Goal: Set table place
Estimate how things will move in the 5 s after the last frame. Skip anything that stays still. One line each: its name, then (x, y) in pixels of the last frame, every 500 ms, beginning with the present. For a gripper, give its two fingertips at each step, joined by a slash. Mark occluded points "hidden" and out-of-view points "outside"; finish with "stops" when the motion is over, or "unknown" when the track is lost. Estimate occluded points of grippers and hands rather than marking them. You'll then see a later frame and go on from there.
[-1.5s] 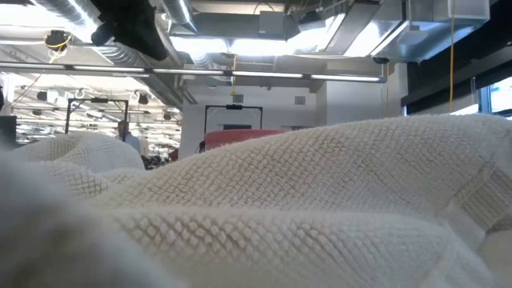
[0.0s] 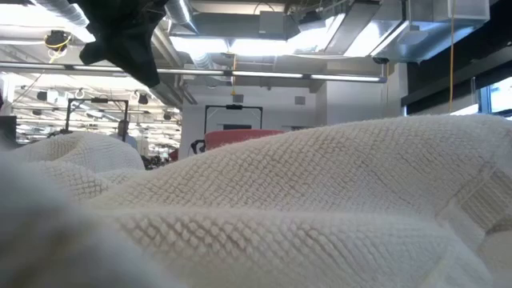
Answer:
robot's left gripper: (155, 86)/(158, 84) (136, 84)/(138, 81) (122, 84)/(123, 82) (125, 83)/(127, 81) (130, 82)/(132, 80) (130, 80)/(131, 80) (133, 79)/(133, 79) (132, 80)/(133, 79) (132, 80)/(133, 79) (132, 80)/(133, 79) (136, 77)/(137, 76)

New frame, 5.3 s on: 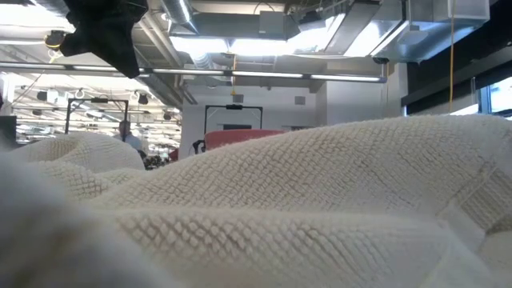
spoon with mauve handle: hidden hidden hidden hidden hidden hidden hidden hidden (358, 28) (262, 55) (225, 101)
robot's left gripper: (136, 77)/(138, 76) (140, 72)/(141, 70) (137, 70)/(138, 68) (136, 69)/(137, 68) (137, 69)/(139, 67) (137, 69)/(139, 67) (137, 69)/(138, 68) (136, 70)/(138, 68) (131, 70)/(133, 68) (114, 78)/(115, 77) (113, 62)/(114, 60)
robot's right gripper: outside outside outside outside outside outside outside outside (317, 5)/(317, 9) (233, 40)/(235, 42) (222, 103)/(224, 104)

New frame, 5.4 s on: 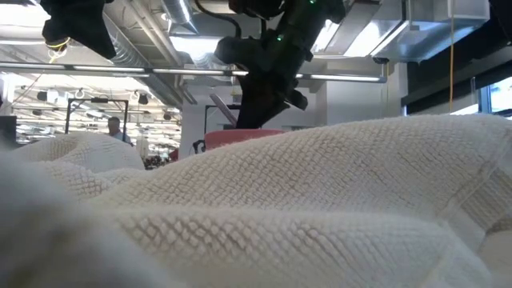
spoon with mauve handle: (238, 124) (246, 141) (243, 140) (242, 143) stops
robot's left gripper: (114, 58)/(115, 56) (115, 57)/(116, 56) (115, 57)/(116, 56) (115, 57)/(116, 56) (115, 57)/(116, 56) (115, 57)/(116, 56) (114, 57)/(116, 56) (114, 48)/(116, 46) outside outside outside
robot's right gripper: (240, 131)/(242, 132) (252, 153)/(254, 153) (245, 151)/(251, 152) (239, 147)/(245, 150) (234, 144)/(240, 146) (233, 144)/(240, 147) (250, 81)/(254, 85) outside outside outside outside

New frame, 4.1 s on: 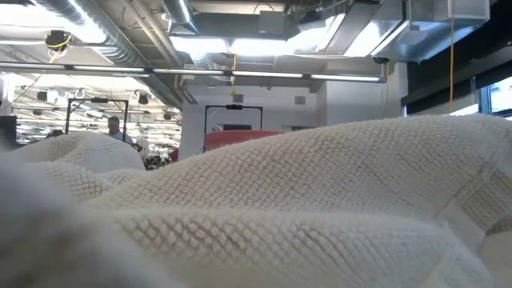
robot's left gripper: outside outside outside outside outside outside outside (128, 33)/(127, 30) (133, 54)/(132, 51) (135, 60)/(135, 58) (136, 67)/(135, 64)
robot's right gripper: outside outside outside outside outside outside/(383, 5) (382, 32)/(379, 39) (386, 42)/(382, 50) (385, 45)/(382, 53) (383, 63)/(380, 71) (387, 97)/(385, 103)

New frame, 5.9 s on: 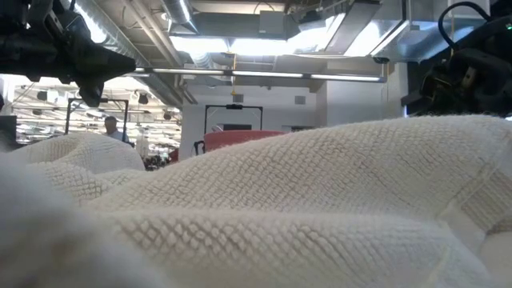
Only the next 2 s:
robot's right gripper: (401, 127)/(399, 133) (410, 68)/(405, 75) stops

